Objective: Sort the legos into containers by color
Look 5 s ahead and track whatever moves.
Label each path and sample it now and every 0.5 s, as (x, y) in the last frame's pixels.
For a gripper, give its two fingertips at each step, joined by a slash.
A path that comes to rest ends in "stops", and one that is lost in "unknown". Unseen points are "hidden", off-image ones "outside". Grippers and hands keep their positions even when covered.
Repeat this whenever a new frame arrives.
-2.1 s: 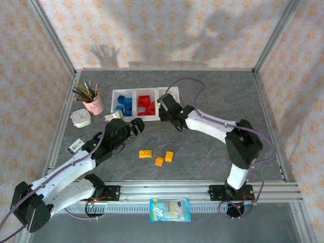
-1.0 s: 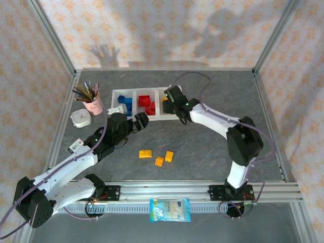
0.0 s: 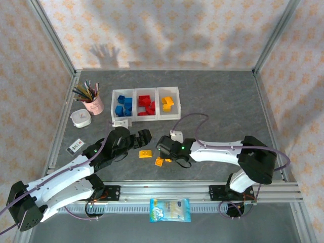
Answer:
yellow lego brick: (169, 156) hidden hidden hidden hidden hidden (168, 111) stops
robot's left gripper: (133, 136)/(149, 133) (133, 137)/(149, 133) (133, 137)/(149, 133) (132, 135)/(148, 131) (132, 127)/(147, 122) (130, 122)/(145, 116) (130, 121)/(145, 116) (124, 125)/(139, 119) (114, 135)/(129, 127) (109, 140)/(123, 131) (108, 140)/(122, 132)
robot's right gripper: (165, 151)/(179, 152) (168, 155)/(179, 155) (172, 156)/(178, 156) (171, 148)/(177, 147) (170, 113)/(175, 113) (166, 101)/(172, 101) (164, 102)/(174, 102) (157, 117)/(168, 115) (146, 145)/(158, 137) (143, 159)/(153, 148) (144, 153)/(153, 144)

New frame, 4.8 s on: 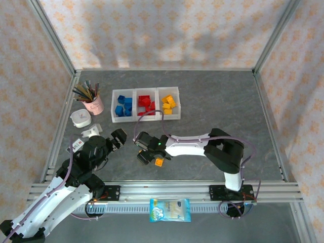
long yellow lego brick: (145, 154) hidden hidden hidden (169, 103) (169, 103) hidden (169, 103) stops
robot's left gripper: (108, 140)/(122, 131) (109, 140)/(123, 132) (110, 140)/(124, 132) (118, 133)/(133, 125) (125, 126)/(141, 119) (126, 125)/(141, 118) (122, 127)/(137, 121) (118, 136)/(133, 129) (117, 137)/(132, 131) stops
robot's right gripper: (143, 157)/(152, 147) (144, 152)/(151, 146) (146, 150)/(150, 146) (153, 119)/(158, 117) (165, 94)/(170, 94) (165, 99)/(174, 98) (160, 120)/(172, 118) (154, 154)/(168, 150) (154, 158)/(169, 156) (162, 160)/(172, 158) (163, 159)/(169, 158)

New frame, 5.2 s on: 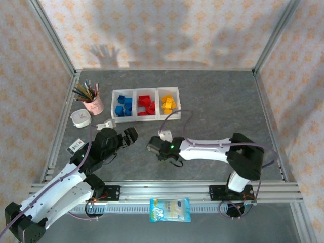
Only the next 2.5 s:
robot's left gripper: (120, 138)/(134, 131) (126, 128)/(141, 121) (129, 122)/(144, 116) (107, 114)/(123, 106) (80, 126)/(98, 118) (90, 119)/(108, 114)
robot's right gripper: (162, 152)/(168, 151) (166, 104)/(171, 105) (163, 94)/(173, 94) (178, 87)/(197, 90) (231, 116)/(246, 126) (221, 112)/(238, 117)

